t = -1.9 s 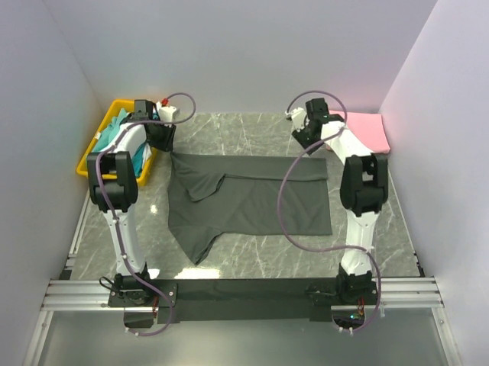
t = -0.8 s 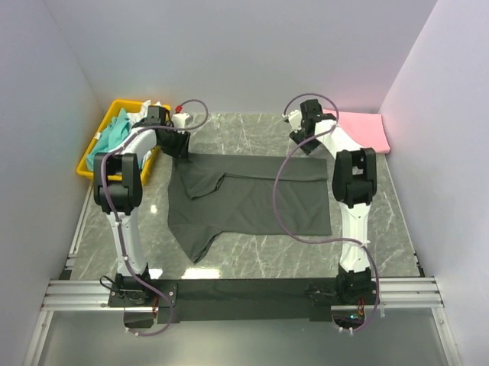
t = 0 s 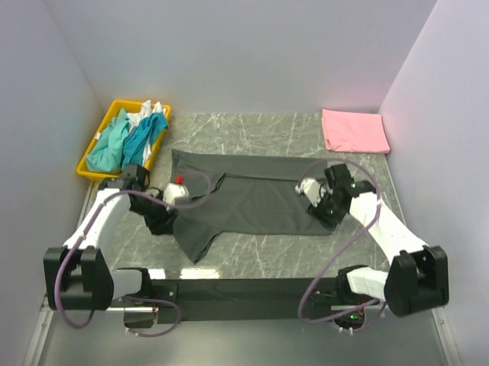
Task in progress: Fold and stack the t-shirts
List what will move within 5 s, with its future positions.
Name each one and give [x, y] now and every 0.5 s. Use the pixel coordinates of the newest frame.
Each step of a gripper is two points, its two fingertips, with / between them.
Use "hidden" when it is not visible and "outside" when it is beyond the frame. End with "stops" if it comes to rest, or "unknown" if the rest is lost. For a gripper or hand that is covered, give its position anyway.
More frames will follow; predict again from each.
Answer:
dark grey t-shirt: [244, 197] [244, 197] [244, 197] [244, 197] [244, 197] [243, 197] [244, 194] [247, 185] stops
robot's left gripper: [170, 220]/[174, 232] [183, 240]/[183, 255] [178, 227]/[180, 239] [175, 219]/[178, 229] [176, 228]/[177, 237] [179, 233]/[179, 233] [172, 230]/[172, 230] [170, 194]/[170, 194] [174, 186]/[174, 186] [176, 183]/[176, 183] [173, 173]/[179, 184]
robot's right gripper: [325, 227]/[330, 217] [324, 234]/[330, 224] [323, 234]/[328, 226] [324, 233]/[328, 225] [324, 233]/[325, 231] [324, 231]/[324, 231] [328, 225]/[328, 225] [328, 203]/[328, 203] [323, 186]/[323, 186] [321, 182]/[321, 182] [318, 176]/[325, 169]

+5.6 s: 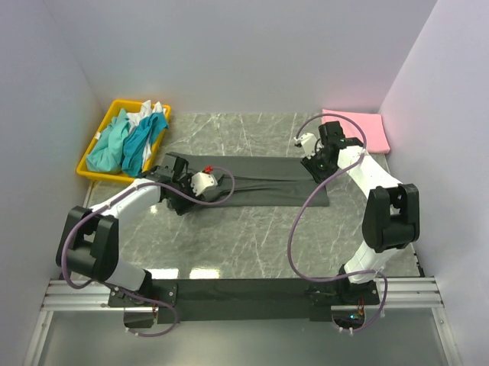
dark grey t-shirt: [247, 181] [247, 181] [247, 181] [247, 181] [247, 181] [247, 181] [247, 181] [248, 181] [253, 180] [257, 180] [257, 180]
robot's left gripper: [185, 198]/[191, 211] [182, 204]/[186, 214] [184, 195]/[185, 197] [182, 168]/[182, 168] [186, 160]/[186, 160] [188, 157]/[190, 161] [175, 158]/[184, 168] [174, 163]/[183, 173] [173, 168]/[183, 177] [182, 181]/[192, 188] [187, 194]/[194, 198]
robot's right gripper: [317, 182]/[322, 176] [317, 182]/[323, 176] [317, 182]/[323, 177] [320, 182]/[324, 178] [321, 183]/[324, 180] [321, 185]/[325, 182] [315, 185]/[321, 181] [320, 183]/[320, 183] [328, 179]/[328, 179] [329, 173]/[334, 170] [311, 177]/[313, 176]

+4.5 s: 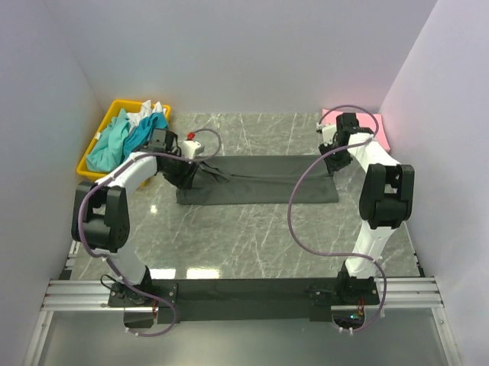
dark grey t-shirt: [257, 180] [257, 180] [248, 183] [242, 185] [242, 185] [237, 185] stops
robot's left gripper: [183, 181]/[192, 188] [187, 194]/[194, 198] [185, 143]/[193, 147] [190, 135]/[201, 139] [200, 151]/[208, 152] [217, 142]/[225, 144] [215, 126]/[228, 132] [195, 190]/[201, 207] [206, 235]/[205, 253] [209, 236]/[207, 250] [209, 244]/[209, 244]
robot's right gripper: [329, 173]/[334, 170] [311, 177]/[313, 176] [286, 224]/[287, 224] [284, 203]/[285, 203] [273, 212]/[273, 212] [260, 229]/[261, 228] [264, 209]/[269, 202] [273, 237]/[274, 228] [262, 251]/[260, 241] [260, 251]/[259, 240] [259, 246]/[259, 246]

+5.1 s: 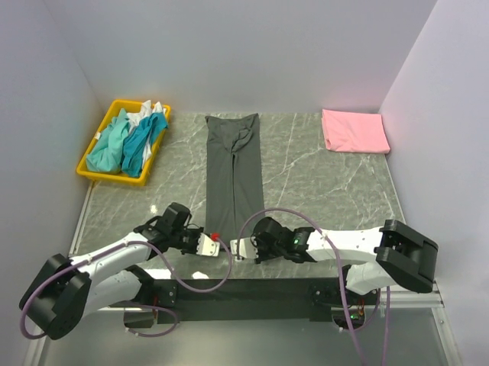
dark grey t-shirt: [235, 184] [235, 181] [234, 170] [234, 164] stops
robot's left gripper: [209, 245]/[209, 245] [210, 236]/[210, 236] [208, 202]/[208, 202] [208, 173]/[208, 173] [207, 158]/[208, 161] [194, 146]/[199, 154] [203, 163]/[209, 167] [209, 161]/[214, 162] [207, 157]/[212, 158] stops
robot's right gripper: [260, 247]/[260, 247] [260, 239]/[260, 239] [260, 202]/[260, 202] [259, 177]/[259, 177] [257, 170]/[258, 166] [266, 150]/[268, 144] [257, 178]/[257, 178] [247, 164]/[248, 163] [253, 162]/[261, 155] [257, 168]/[261, 156] [255, 166]/[257, 161]

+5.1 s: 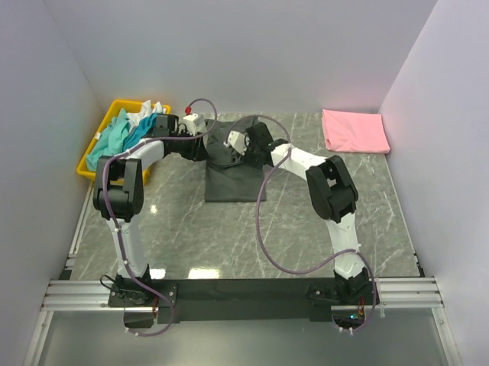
dark grey t-shirt: [234, 160] [234, 160] [234, 160] [234, 160] [234, 160] [234, 160] [234, 167] [236, 186] [236, 200] [235, 200] [235, 192]
robot's left gripper: [204, 155]/[210, 158] [209, 157]/[212, 158] [213, 154]/[218, 155] [197, 149]/[203, 152] [199, 198]/[201, 209] [210, 192]/[210, 202] [213, 196]/[213, 199] [210, 216]/[210, 216] [203, 236]/[203, 236] [206, 201]/[206, 201] [216, 165]/[216, 165]
robot's right gripper: [255, 162]/[258, 155] [260, 143]/[264, 138] [256, 161]/[263, 153] [263, 184]/[268, 174] [261, 204]/[264, 192] [261, 199]/[262, 191] [261, 198]/[261, 198] [261, 214]/[261, 214] [267, 239]/[267, 239] [268, 204]/[268, 204] [268, 177]/[268, 177]

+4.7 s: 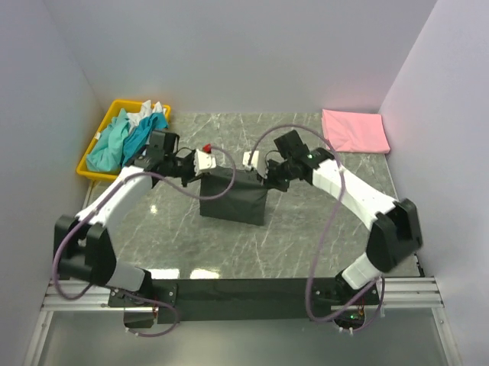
dark grey t-shirt: [234, 196] [235, 189] [235, 204] [233, 227] [233, 223] [234, 218] [234, 212] [234, 195] stops
robot's left gripper: [210, 176]/[210, 176] [219, 164]/[219, 164] [214, 195]/[215, 195] [211, 194]/[211, 194] [209, 182]/[213, 188] [208, 176]/[214, 180] [215, 192]/[221, 190] [211, 173]/[216, 173] [227, 212]/[231, 210] [229, 196]/[236, 202] [251, 211]/[254, 226]
robot's right gripper: [267, 187]/[267, 187] [267, 180]/[267, 180] [266, 197]/[266, 197] [266, 200]/[266, 200] [268, 195]/[269, 193] [263, 182]/[267, 178] [253, 208]/[259, 207] [259, 186]/[265, 185] [252, 212]/[255, 212] [267, 198]/[274, 198] [269, 196]/[279, 201]

